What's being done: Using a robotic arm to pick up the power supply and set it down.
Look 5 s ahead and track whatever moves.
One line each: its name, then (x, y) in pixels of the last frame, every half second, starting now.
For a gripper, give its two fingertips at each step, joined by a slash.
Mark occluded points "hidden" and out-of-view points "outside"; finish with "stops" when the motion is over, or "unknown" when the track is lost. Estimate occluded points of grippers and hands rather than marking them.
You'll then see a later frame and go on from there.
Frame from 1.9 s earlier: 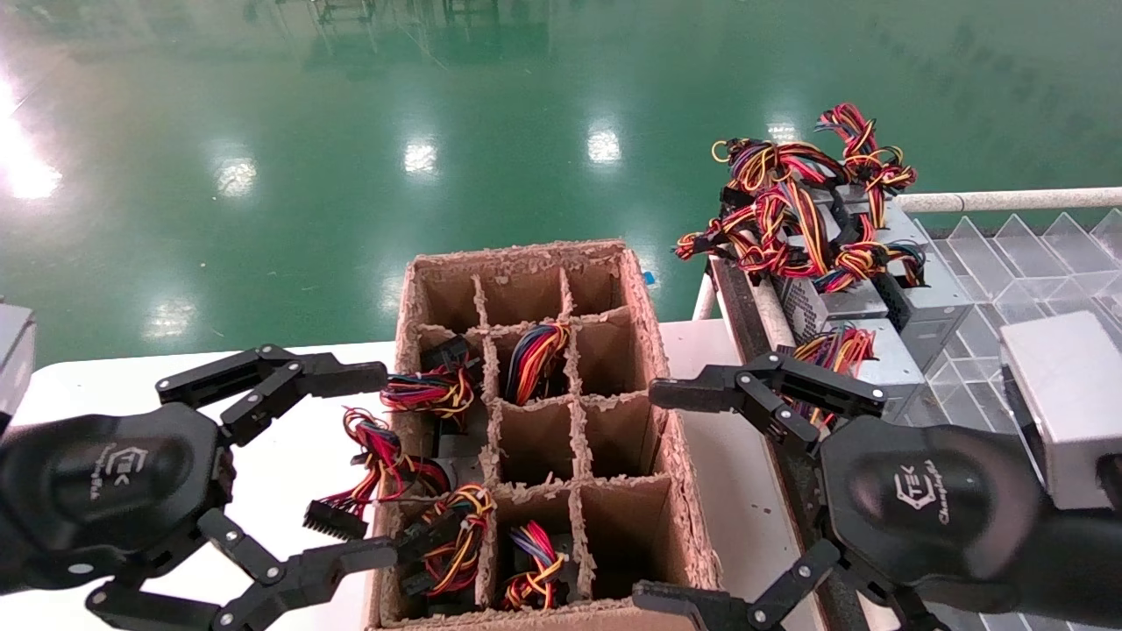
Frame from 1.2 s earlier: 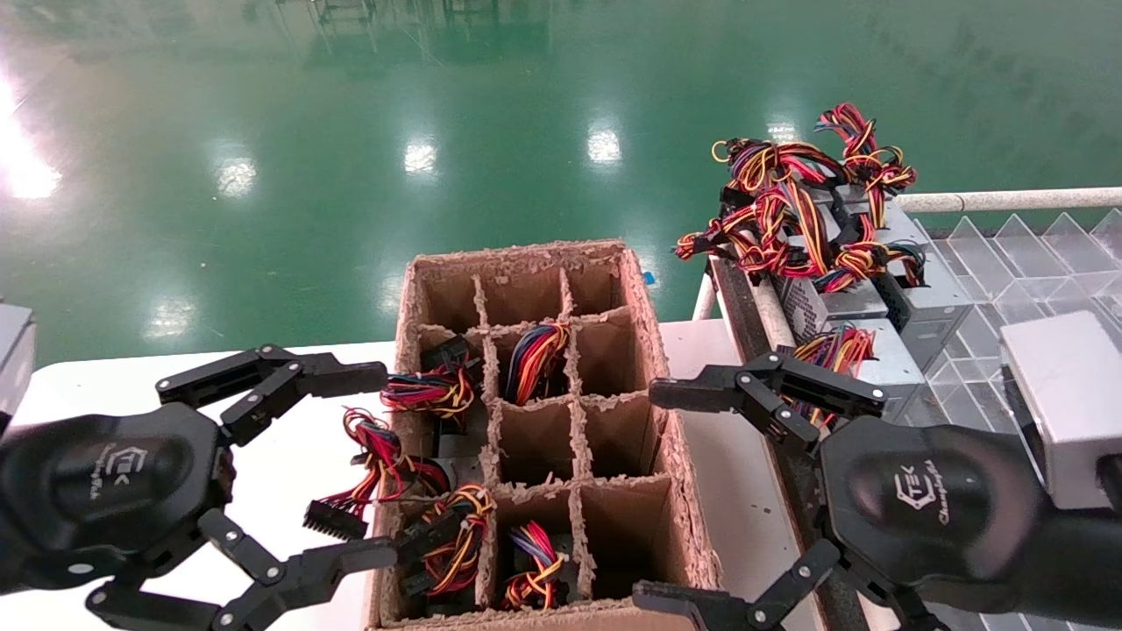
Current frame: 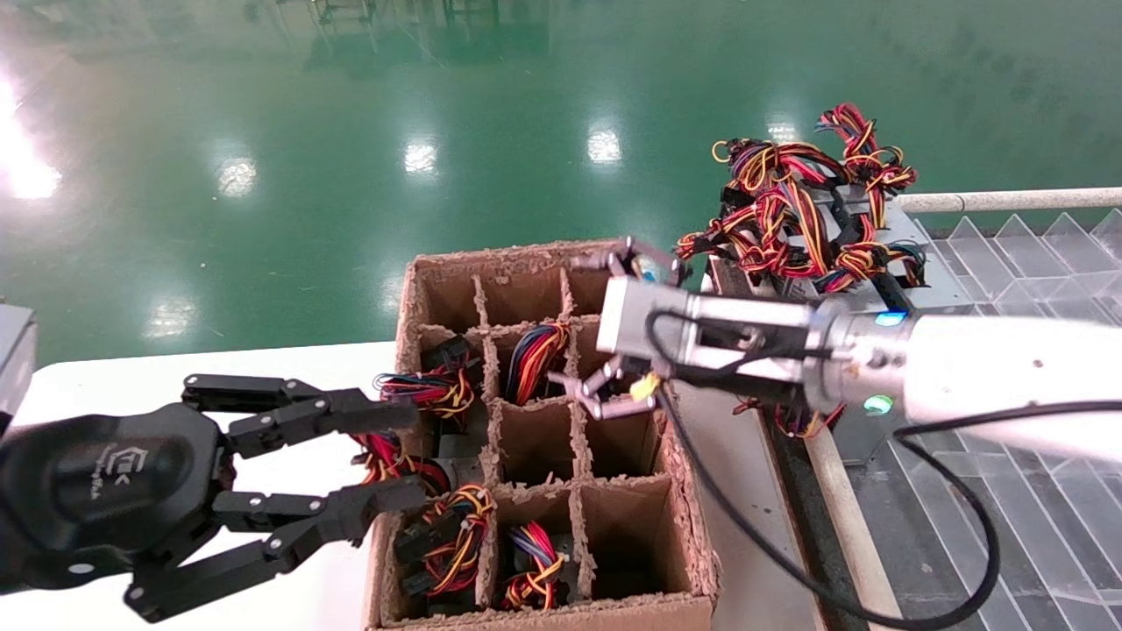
grey power supply with coloured cables: (535, 368) (535, 368) (529, 366) (532, 355) (534, 344) (590, 302) (683, 239) (825, 235) (894, 350) (953, 409) (1030, 406)
robot's left gripper: (417, 497)/(412, 410) (423, 464)/(421, 437) (423, 454)/(423, 446) stops
robot's right gripper: (575, 390)/(589, 306) (565, 386)/(578, 310) (548, 382)/(558, 319) (537, 371)/(543, 335) (539, 335)/(542, 323) (588, 233)/(592, 226) (751, 52)/(757, 45) (971, 73)/(978, 65) (1085, 192)/(1089, 183) outside outside

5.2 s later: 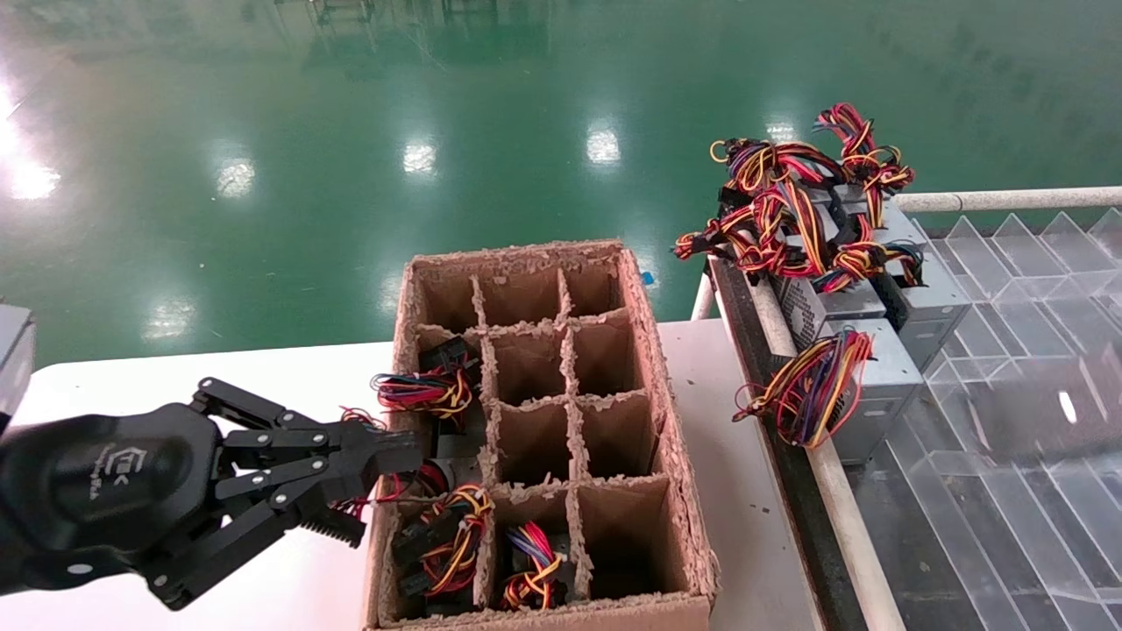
grey power supply with coloured cables: (1055, 408) (994, 431) (984, 416) (963, 413) (928, 417) stops
robot's left gripper: (423, 454)/(423, 446) (423, 454)/(423, 446) (423, 454)/(423, 446) (423, 454)/(423, 446) (423, 454)/(423, 446) (423, 454)/(423, 446) (423, 454)/(423, 446) (423, 454)/(423, 446) (423, 454)/(423, 446) (423, 465)/(421, 436) (416, 500)/(411, 408)
robot's right gripper: outside outside outside (1094, 335)/(1099, 331) (994, 343)/(999, 340) (989, 349)/(999, 341) (1017, 328)/(1050, 305) (1000, 304)/(1045, 262) (908, 362)/(946, 299) (819, 427)/(845, 339) (740, 509)/(754, 387)

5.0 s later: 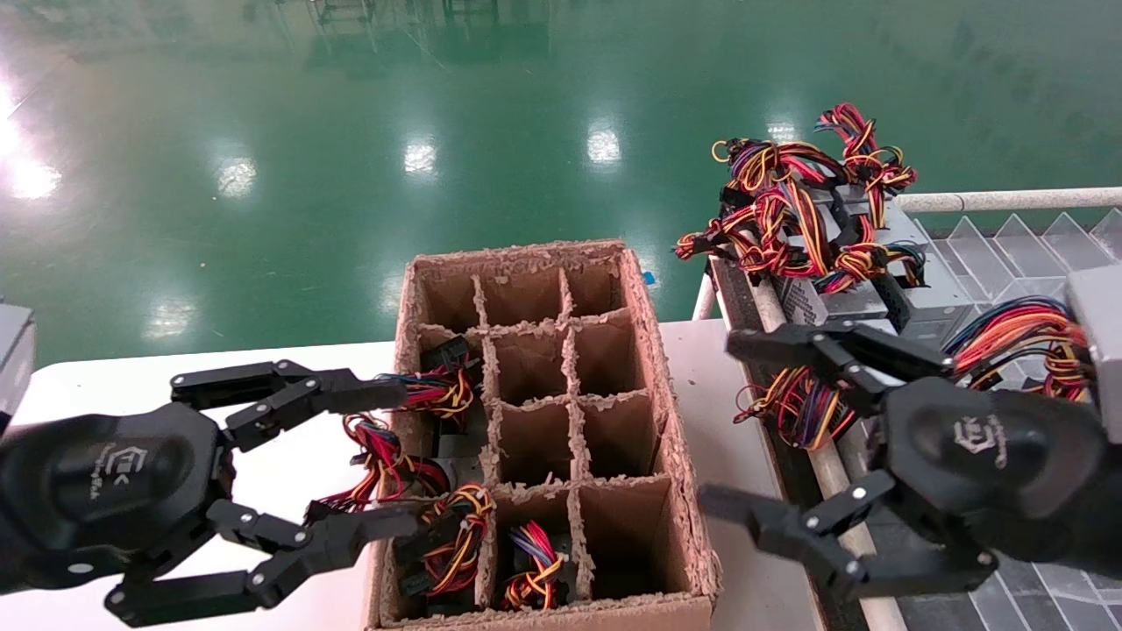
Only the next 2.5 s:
robot's left gripper: (416, 500)/(411, 408) (401, 535)/(394, 386) (392, 549)/(386, 378) stops
robot's right gripper: (740, 509)/(754, 387) (680, 604)/(682, 442) (676, 613)/(677, 447) (679, 606)/(681, 443) stops

